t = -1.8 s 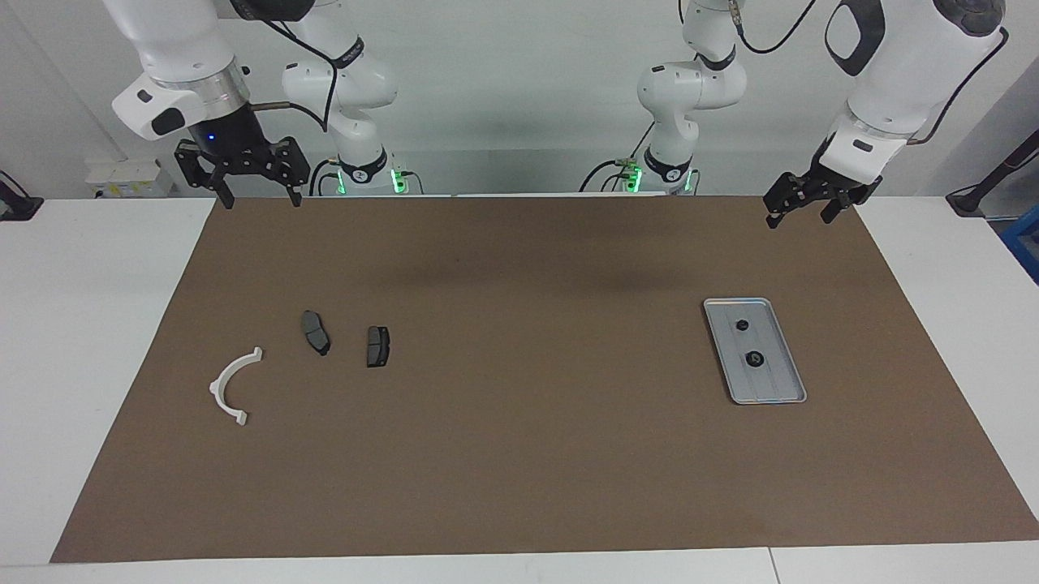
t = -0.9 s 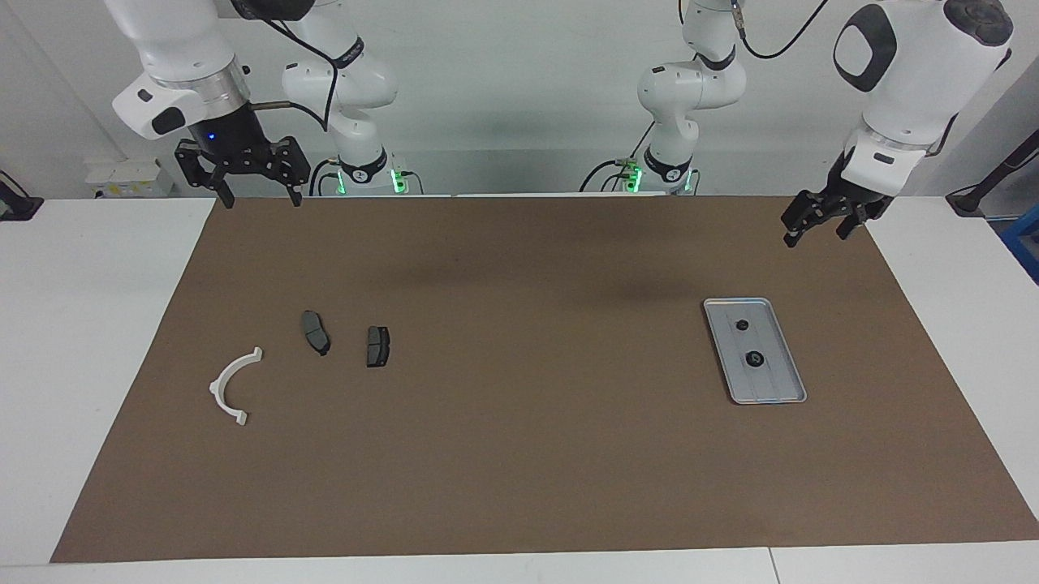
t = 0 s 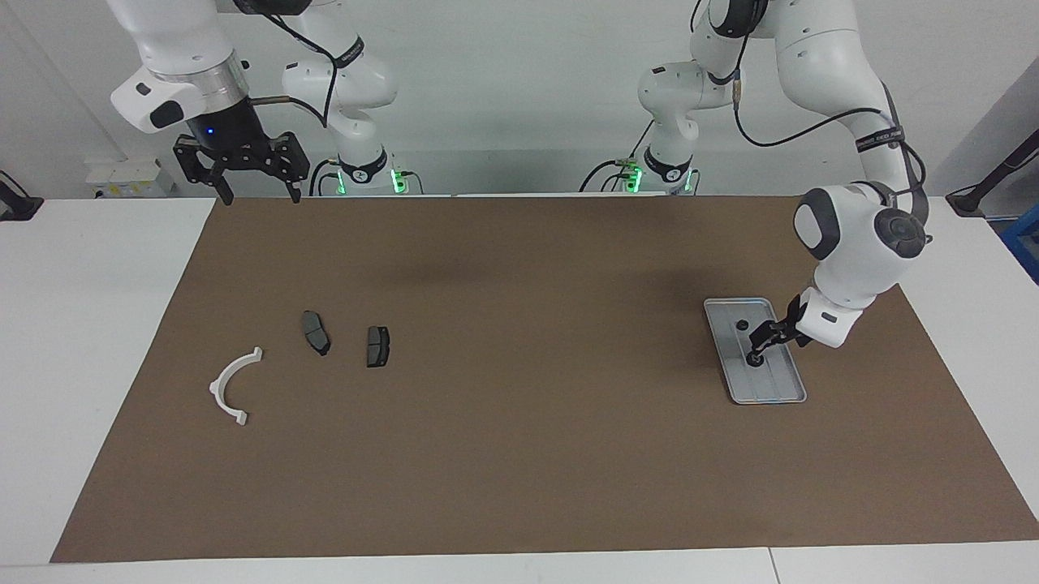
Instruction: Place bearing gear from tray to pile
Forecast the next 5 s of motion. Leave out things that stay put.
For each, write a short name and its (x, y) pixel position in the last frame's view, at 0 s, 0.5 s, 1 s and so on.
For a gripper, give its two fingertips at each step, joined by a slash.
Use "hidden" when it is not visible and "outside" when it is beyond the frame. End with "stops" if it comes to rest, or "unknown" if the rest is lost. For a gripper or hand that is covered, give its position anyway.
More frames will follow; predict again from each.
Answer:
larger black bearing gear: (755, 359) (755, 358) (751, 356) (686, 354) (588, 356) stops
robot's left gripper: (751, 358)/(791, 349) (744, 359)/(777, 352) (749, 358)/(763, 355) (675, 358)/(689, 350) (579, 360)/(592, 353) (580, 363)/(596, 354) (617, 347)/(656, 332) (730, 324)/(771, 317) (736, 327)/(765, 323) (732, 326)/(756, 321) (733, 326)/(753, 322)
robot's right gripper: (231, 200)/(294, 199) (231, 200)/(294, 198) (233, 200)/(296, 198) (234, 200)/(296, 198) (234, 199)/(296, 198) (268, 201)/(329, 198) (426, 236)/(478, 241) (515, 282)/(560, 293) (555, 329)/(597, 344) (561, 336)/(603, 352) (566, 343)/(606, 358)

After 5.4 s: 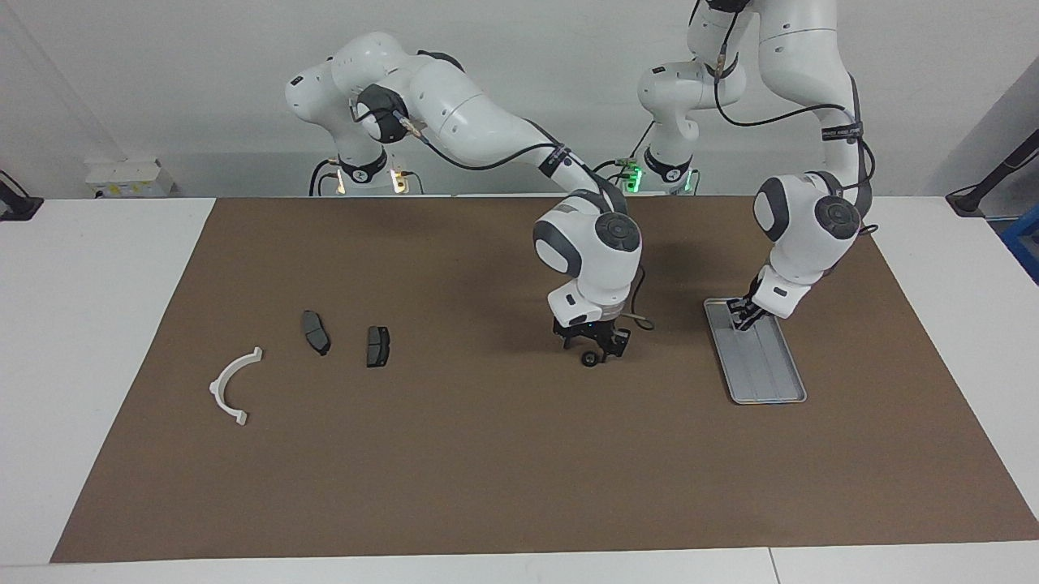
larger black bearing gear: (589, 359) (589, 358) (570, 354) (457, 353) (331, 384) (310, 429) (315, 436) stops
smaller black bearing gear: (742, 324) (752, 326) (753, 326) (708, 328) (622, 342) (574, 359) stops
robot's left gripper: (740, 326)/(750, 324) (752, 327)/(762, 325) (753, 327)/(762, 325) (727, 331)/(737, 328) (585, 345)/(595, 341) (571, 363)/(581, 359) (571, 364)/(581, 359) (646, 352)/(684, 332) (747, 282)/(790, 266) (763, 262)/(807, 248) (766, 246)/(811, 233)
robot's right gripper: (572, 351)/(600, 361) (579, 357)/(595, 363) (556, 353)/(572, 359) (416, 331)/(438, 331) (306, 392)/(327, 389) (302, 432)/(321, 428) (305, 439)/(324, 435) (314, 409)/(358, 402) (458, 323)/(507, 331) (550, 329)/(593, 343) (554, 352)/(596, 366)

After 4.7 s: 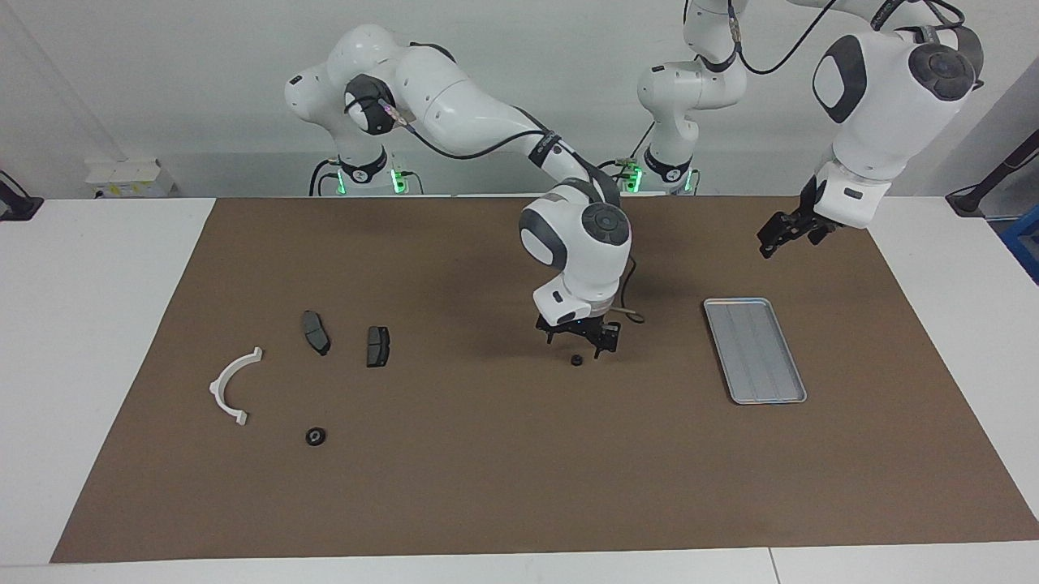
smaller black bearing gear: (576, 360) (576, 360) (576, 360) (576, 362) (576, 363) (533, 378) (413, 414) (374, 436) (363, 436) stops
robot's right gripper: (552, 341)/(595, 355) (555, 354)/(597, 368) (556, 357)/(595, 369) (557, 362)/(591, 372) (569, 367)/(580, 370) (542, 374)/(553, 377) (393, 418)/(406, 417) (371, 444)/(383, 442) (354, 443)/(366, 441) (340, 441)/(386, 433) (322, 412)/(376, 404)

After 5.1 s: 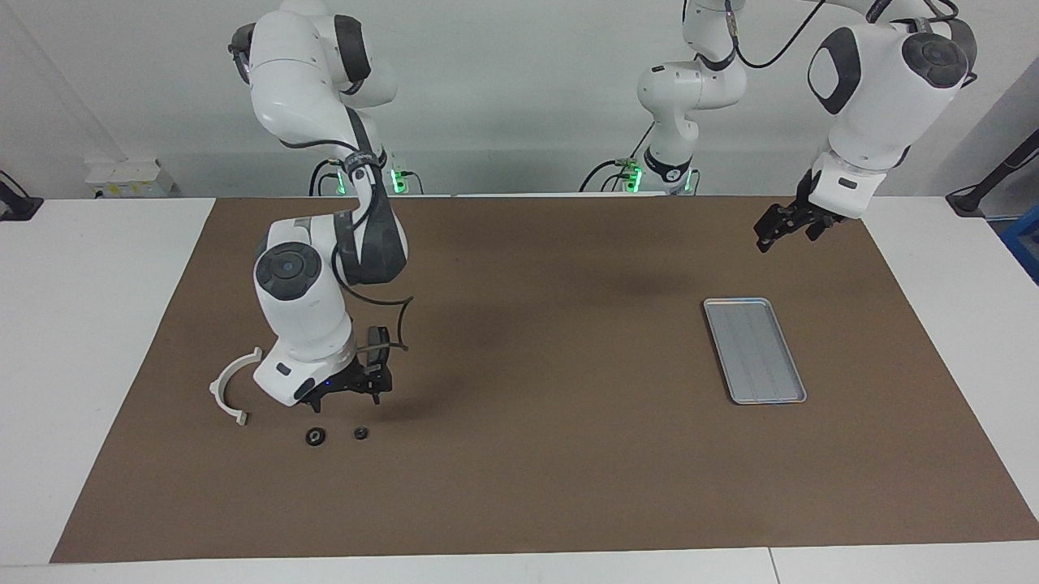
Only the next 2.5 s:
robot's right gripper: (319, 408)/(373, 401) (301, 405)/(357, 399) (250, 331)/(311, 328) (248, 191)/(309, 187) (248, 196)/(309, 192) (238, 204)/(300, 202)

